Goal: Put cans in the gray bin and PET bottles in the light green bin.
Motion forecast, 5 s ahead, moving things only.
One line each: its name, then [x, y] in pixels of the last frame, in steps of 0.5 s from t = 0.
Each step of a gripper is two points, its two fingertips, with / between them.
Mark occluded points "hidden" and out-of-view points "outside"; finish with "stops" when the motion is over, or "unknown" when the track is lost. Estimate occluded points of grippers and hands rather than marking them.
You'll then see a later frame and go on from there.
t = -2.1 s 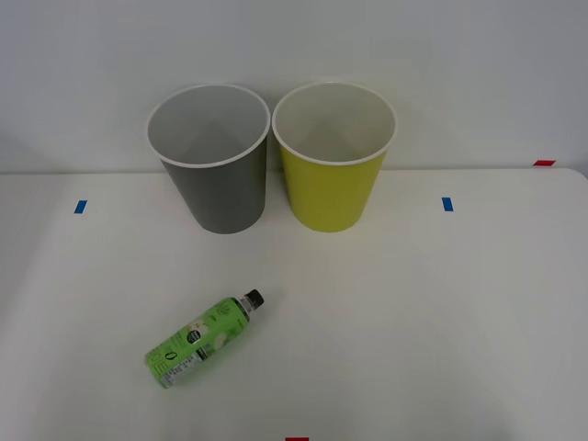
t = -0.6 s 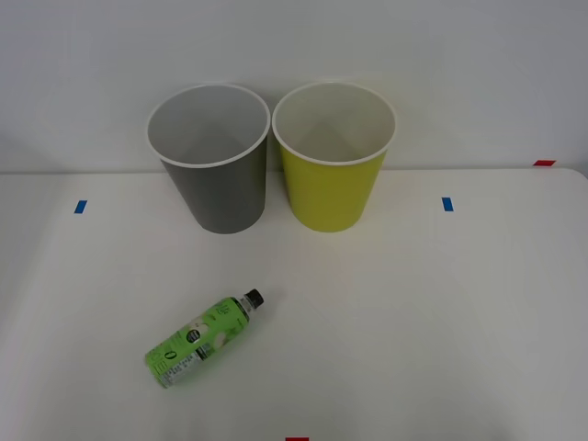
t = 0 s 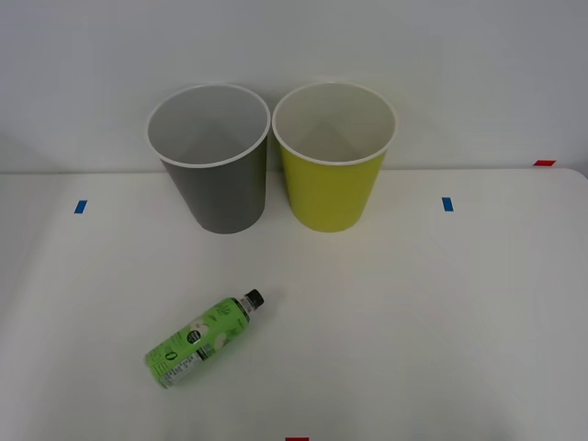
gripper with blue fingers: outside outside outside outside outside outside [56, 349]/[120, 392] [64, 339]/[128, 382] [73, 327]/[136, 369] [99, 315]/[160, 362] [127, 304]/[188, 356]

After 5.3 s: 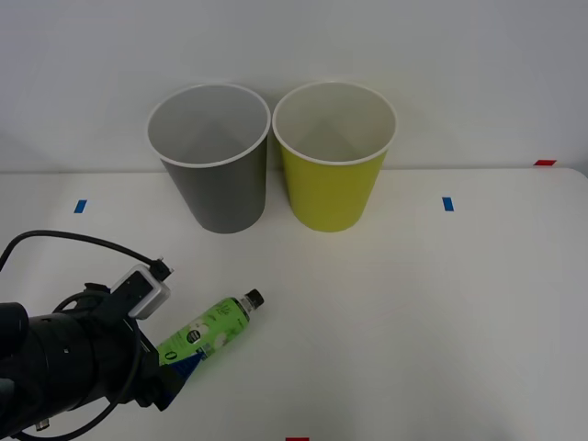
gripper with blue fingers: [141, 298]/[202, 353] [163, 288]/[222, 346] [182, 284]/[237, 344] [189, 287]/[242, 344] [188, 291]/[239, 346] [195, 291]/[244, 345] [201, 291]/[250, 344] [206, 294]/[254, 347] [205, 297]/[252, 349] [201, 300]/[248, 351] [198, 303]/[243, 353]

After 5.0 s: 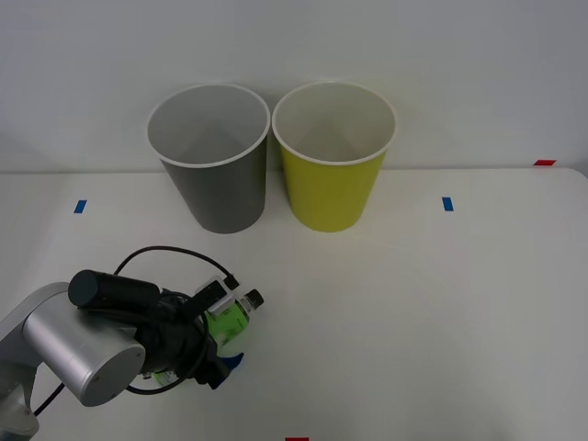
green-labeled PET bottle: [202, 340] [203, 339] [203, 337] [206, 296] [197, 260] [171, 233] [147, 214] [114, 185] [95, 131] [125, 54] [186, 11]
gripper with blue fingers: [198, 303]/[243, 353] [202, 308]/[237, 348] [206, 313]/[231, 343] [199, 272]/[234, 299] [189, 236]/[229, 260] [160, 209]/[204, 234] [134, 191]/[181, 218] [98, 160]/[151, 189] [76, 103]/[133, 140] [112, 26]/[167, 50] [178, 0]/[228, 6]

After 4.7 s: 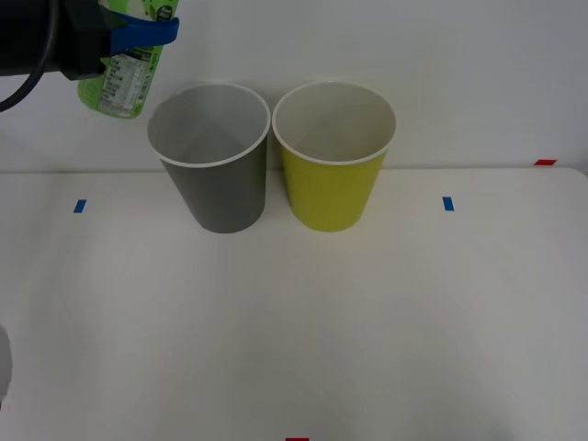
green-labeled PET bottle: [135, 28] [212, 4] [292, 0] [335, 9] [366, 18] [361, 28] [352, 27] [341, 93] [332, 161] stops
gripper with blue fingers: [124, 0]/[178, 20] [205, 0]/[253, 0] [286, 0]/[328, 0] [331, 0]/[370, 0] [363, 0]/[400, 2] [357, 0]/[394, 12] [347, 0]/[384, 11] [330, 0]/[387, 7] [312, 0]/[395, 4] [299, 0]/[393, 5] [263, 10]/[355, 24]

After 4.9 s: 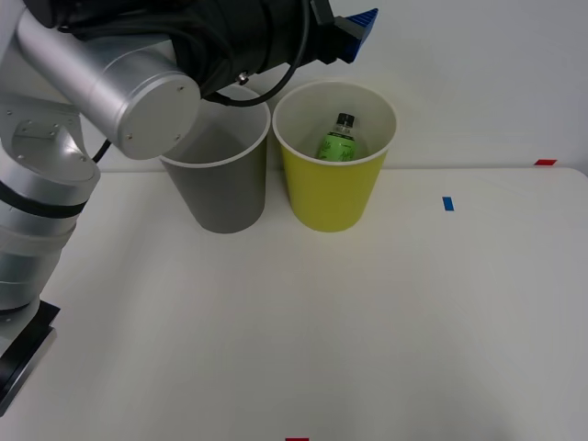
gripper with blue fingers: [284, 0]/[378, 9] [206, 38]/[291, 64] [133, 93]/[212, 127] [71, 158]/[154, 188] [38, 207]/[126, 235] [27, 287]/[112, 309] [14, 357]/[96, 374] [0, 398]/[78, 411] [0, 403]/[72, 415] [0, 408]/[66, 419] [0, 411]/[62, 422]

